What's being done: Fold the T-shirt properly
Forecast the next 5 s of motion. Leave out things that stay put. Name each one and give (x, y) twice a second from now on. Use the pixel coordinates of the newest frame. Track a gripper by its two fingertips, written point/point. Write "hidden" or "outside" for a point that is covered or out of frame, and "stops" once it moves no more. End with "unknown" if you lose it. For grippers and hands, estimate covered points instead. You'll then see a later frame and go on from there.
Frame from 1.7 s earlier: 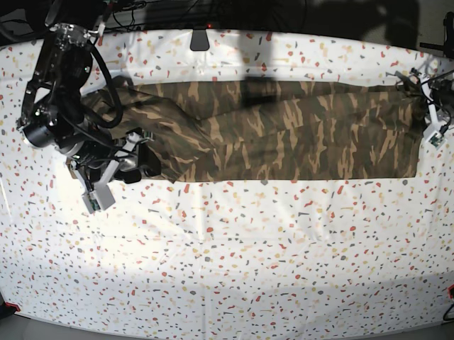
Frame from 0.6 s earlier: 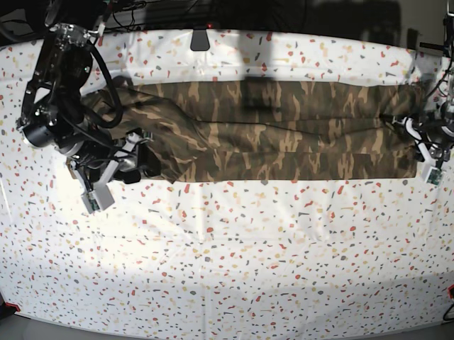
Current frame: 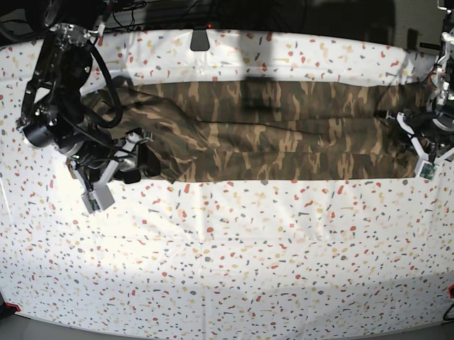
camouflage T-shirt: (246, 132) (246, 132) (246, 132) (246, 132) (246, 132) (244, 132) (240, 131) (237, 131) (223, 132) (205, 134) (201, 134)
robot's left gripper: (421, 155)/(405, 149) (438, 164)/(418, 155) (429, 153)/(415, 152) (407, 137)/(397, 140) (413, 133)/(403, 136) (400, 133)/(392, 137) (408, 142)/(407, 142) (391, 137)/(390, 137) (354, 168)/(354, 168) (295, 159)/(294, 158) (264, 151)/(263, 151)
robot's right gripper: (159, 179)/(142, 188) (159, 179)/(142, 188) (159, 175)/(142, 184) (159, 175)/(142, 184) (159, 175)/(142, 184) (159, 174)/(142, 183) (159, 174)/(142, 183) (160, 180)/(143, 189) (160, 194)/(143, 202) (159, 200)/(142, 209) (159, 201)/(141, 210)

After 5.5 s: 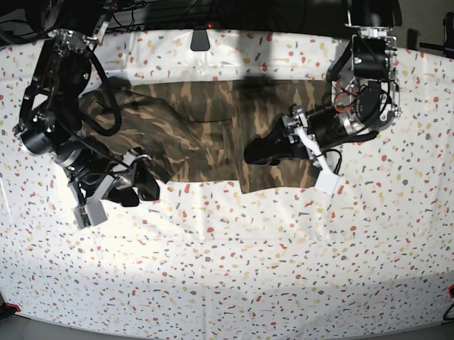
robot's left gripper: (258, 156)/(249, 152) (259, 171)/(249, 164) (269, 178)/(256, 171) (269, 178)/(256, 171) (273, 171)/(260, 163) (273, 171)/(259, 163) (285, 180)/(270, 171) (312, 158)/(295, 140) (309, 123)/(293, 106) stops
robot's right gripper: (159, 202)/(141, 211) (84, 209)/(63, 213) (39, 161)/(26, 159) (62, 147)/(53, 143) (90, 162)/(84, 159) (32, 160)/(17, 157) (66, 148)/(52, 143) (98, 148)/(87, 144) (77, 147)/(66, 143) (81, 156)/(72, 152) (90, 143)/(78, 140)

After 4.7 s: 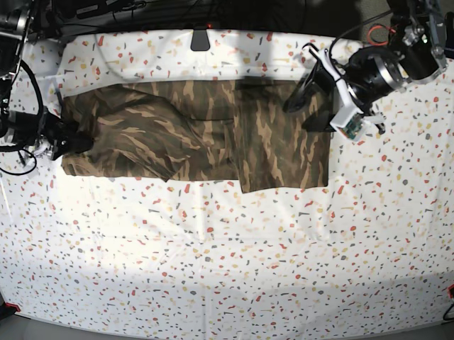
camouflage T-shirt: (201, 132) (203, 132) (222, 136) (240, 139) (281, 143) (298, 145) (314, 147) (316, 148) (315, 149) (312, 149) (315, 142)
robot's left gripper: (306, 123)/(290, 106) (306, 123)/(289, 106) (313, 117)/(297, 100) (324, 123)/(308, 113) (324, 125)/(309, 114) (324, 122)/(309, 112) (328, 134)/(311, 121) (392, 128)/(375, 120) (378, 117)/(361, 110) (366, 117)/(350, 109) (381, 120)/(366, 112)
robot's right gripper: (90, 153)/(81, 149) (101, 142)/(94, 140) (111, 157)/(111, 157) (133, 169)/(133, 169) (237, 190)/(236, 190) (325, 188)/(325, 188) (332, 186)/(331, 186) (333, 185)/(332, 185) (339, 175)/(338, 175) (342, 177)/(337, 180) (350, 188)/(345, 191)

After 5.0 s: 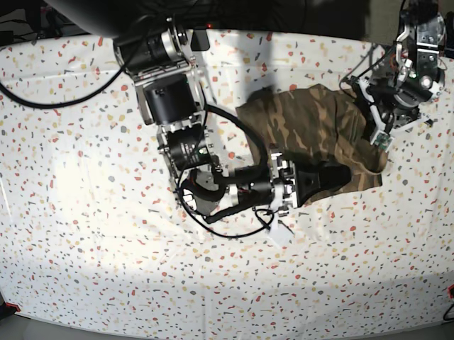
camouflage T-shirt: (315, 142) (316, 140) (316, 140) (314, 140) (301, 142) (260, 134) (241, 123) (226, 125) (222, 126) (216, 127) (228, 126)
robot's left gripper: (381, 120)/(366, 112) outside/(437, 154) (379, 154)/(360, 151) (349, 122)/(333, 119) (333, 144)/(318, 137) (266, 141)/(255, 127) (262, 151)/(251, 137) (268, 184)/(255, 169) (264, 125)/(250, 111) (262, 130)/(250, 115) (268, 173)/(255, 157)
robot's right gripper: (350, 188)/(345, 191) (343, 213)/(333, 219) (322, 224)/(308, 232) (318, 181)/(307, 194) (274, 152)/(264, 162) (232, 126)/(222, 135) (221, 78)/(214, 89) (182, 125)/(172, 133) (174, 139)/(163, 146) (181, 98)/(172, 104) (194, 119)/(184, 126)

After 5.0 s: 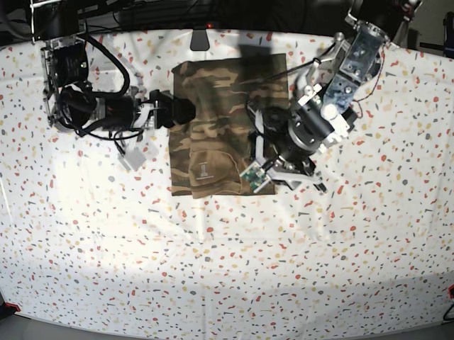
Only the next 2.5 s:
robot's left gripper: (268, 173)/(255, 157) (325, 226)/(305, 218) (419, 152)/(401, 144) (416, 1)/outside outside outside
robot's right gripper: (194, 119)/(184, 126) (115, 207)/(104, 210) (94, 114)/(80, 122) outside outside outside

